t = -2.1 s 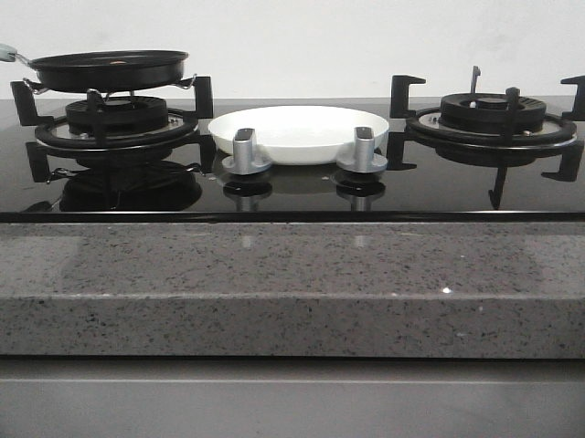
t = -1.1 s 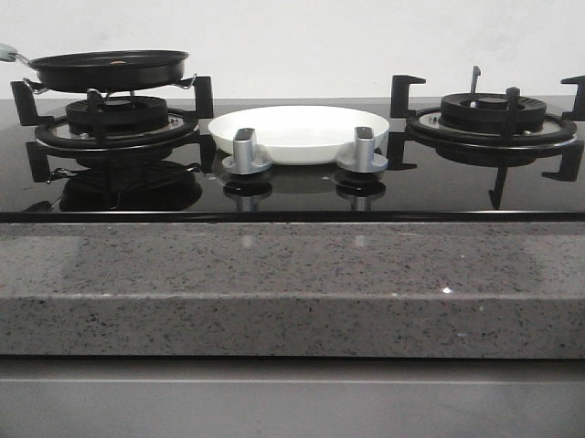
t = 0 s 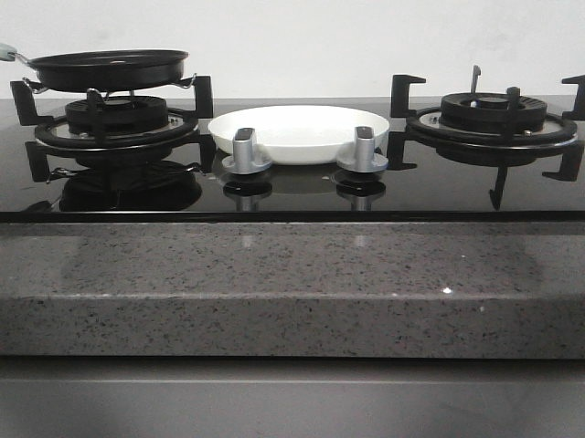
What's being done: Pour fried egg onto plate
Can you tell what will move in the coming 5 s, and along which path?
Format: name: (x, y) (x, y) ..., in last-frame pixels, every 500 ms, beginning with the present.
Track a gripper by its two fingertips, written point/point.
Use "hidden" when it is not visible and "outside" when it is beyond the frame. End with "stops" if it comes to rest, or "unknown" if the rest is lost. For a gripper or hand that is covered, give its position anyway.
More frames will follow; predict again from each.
white plate: (298, 134) (298, 134) (298, 134) (298, 134) (298, 134) (298, 134) (298, 134) (298, 134) (290, 94) (283, 53) (275, 6)
right gripper: outside outside outside outside (465, 7)/(516, 11) (398, 55)/(442, 55) (385, 94)/(424, 94) (374, 123)/(401, 123) (368, 85)/(389, 84) (362, 47)/(378, 46) (356, 0)/(366, 0)

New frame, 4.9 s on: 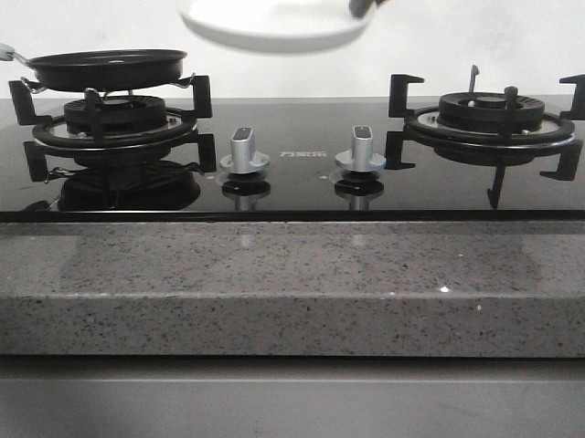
white plate: (276, 18) (280, 40) (286, 79) (291, 115) stops
right gripper: (356, 15)/(367, 12) (368, 33)/(378, 33) (381, 71)/(392, 70) (394, 107)/(405, 104) stops

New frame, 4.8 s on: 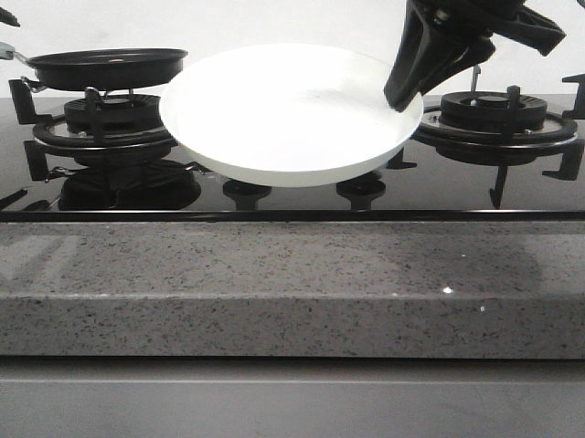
black frying pan: (106, 70) (106, 69) (106, 69) (105, 63) (103, 44) hidden (218, 2) (220, 3) (224, 4) (229, 5) (173, 8)
fried egg: (113, 67) hidden hidden hidden (105, 45) hidden (228, 2) (234, 29) (244, 74) (254, 119) (258, 137)
left gripper: (19, 24)/(0, 68) (23, 32)/(6, 66) (26, 41)/(11, 65) (26, 33)/(13, 53) (25, 16)/(12, 37) outside outside outside outside outside outside

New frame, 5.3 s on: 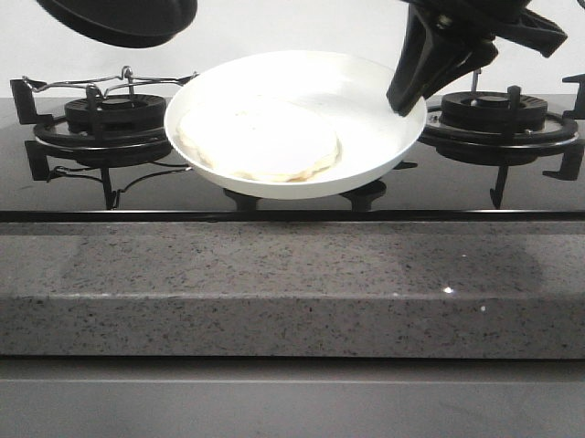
white plate: (295, 125) (295, 125) (295, 125) (295, 125) (295, 125) (295, 125) (295, 125) (292, 107) (290, 87) (300, 109) (306, 124)
black frying pan: (117, 11) (110, 44) (111, 65) (110, 67) stops
fried egg: (258, 138) (258, 139) (258, 139) (258, 139) (258, 139) (258, 139) (258, 139) (255, 121) (256, 100) (271, 116) (279, 125)
left gripper: outside (29, 8)/(17, 28) (33, 36)/(21, 56) outside outside outside outside outside outside outside outside
right gripper: (398, 111)/(409, 109) (398, 111)/(409, 109) (398, 111)/(409, 109) (398, 111)/(409, 109) (398, 111)/(409, 109) (398, 111)/(409, 109) (398, 111)/(409, 109) (395, 93)/(406, 91) (389, 76)/(399, 74) (382, 102)/(391, 101) (378, 106)/(390, 105)

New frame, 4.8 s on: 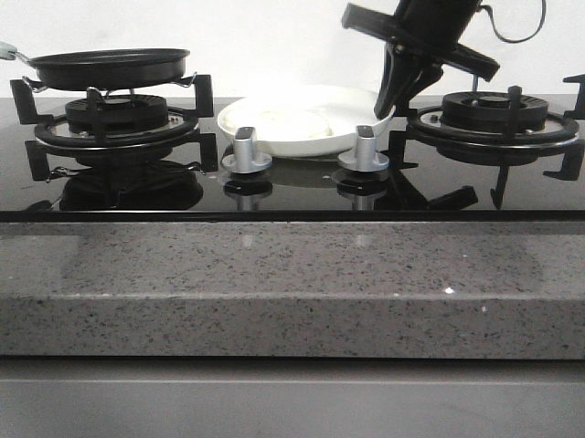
right gripper: (378, 117)/(387, 116) (378, 89)/(395, 90) (399, 16)/(421, 21) outside outside outside outside outside outside outside outside

